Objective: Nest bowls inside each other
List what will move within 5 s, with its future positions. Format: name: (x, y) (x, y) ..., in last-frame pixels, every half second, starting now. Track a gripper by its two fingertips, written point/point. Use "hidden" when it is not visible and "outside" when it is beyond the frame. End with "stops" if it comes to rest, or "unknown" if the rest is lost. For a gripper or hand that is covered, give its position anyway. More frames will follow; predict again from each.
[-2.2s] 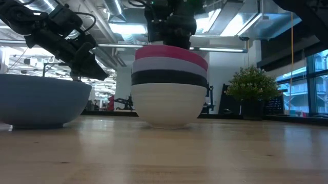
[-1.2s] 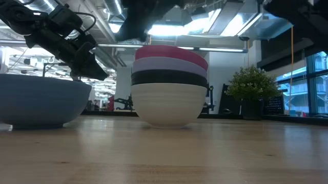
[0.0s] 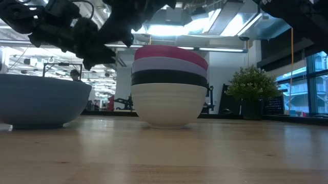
blue bowl: (35, 100) (35, 100) (35, 100) (35, 100) (35, 100) (36, 96) (33, 96) (29, 99) (28, 98) (35, 79) (66, 34)
robot's left gripper: (115, 62)/(115, 56) (111, 46)/(107, 37) (85, 60)/(79, 49) (73, 69)/(66, 59) (73, 80)/(68, 72) (61, 91)/(56, 83) (66, 90)/(61, 82) (57, 93)/(50, 85) (55, 102)/(50, 97) (58, 98)/(58, 98) (89, 60)/(89, 60)
robot's right gripper: (98, 38)/(98, 42) (95, 33)/(95, 38) (87, 26)/(88, 31) (75, 16)/(77, 21) (75, 16)/(78, 22) (76, 17)/(78, 22) (76, 17)/(78, 23) (76, 18)/(79, 23) (76, 18)/(79, 23) (78, 20)/(80, 26) (107, 12)/(108, 17)

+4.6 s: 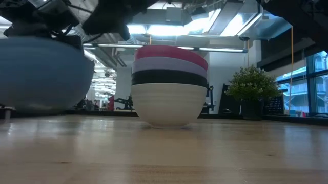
blue bowl: (37, 75) (73, 24) (103, 18) (130, 17) (152, 31) (162, 43) (162, 50) (161, 55) (160, 61) stops
pink bowl: (171, 69) (171, 69) (171, 69) (171, 69) (169, 69) (167, 69) (162, 68) (160, 68) stops
lavender bowl: (170, 80) (170, 80) (170, 80) (170, 80) (168, 81) (166, 80) (161, 80) (158, 79) stops
black bowl: (169, 91) (169, 91) (169, 91) (169, 91) (168, 91) (166, 91) (161, 91) (158, 90) stops
white bowl: (169, 104) (169, 104) (169, 104) (169, 104) (167, 104) (166, 104) (160, 104) (157, 104) stops
robot's left gripper: (64, 94)/(64, 94) (94, 52)/(94, 52) (120, 37)/(120, 37) (138, 38)/(138, 38) (159, 47)/(159, 47) (164, 64)/(164, 64) (160, 70)/(160, 70) (159, 70)/(160, 69) (165, 67)/(166, 63) (183, 28)/(183, 24) outside
robot's right gripper: (84, 28)/(86, 32) (118, 8)/(120, 13) (151, 1)/(151, 4) (192, 10)/(192, 14) (215, 27)/(214, 31) stops

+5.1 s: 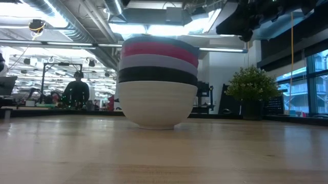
robot's left gripper: outside (121, 18)/(120, 14) (110, 58)/(110, 55) (102, 67)/(102, 64) (96, 77)/(96, 73) (95, 79)/(96, 77) stops
robot's right gripper: (216, 30)/(216, 33) (225, 40)/(225, 43) (237, 56)/(238, 59) (237, 59)/(238, 61) (239, 65)/(240, 67) (241, 75)/(242, 76) stops

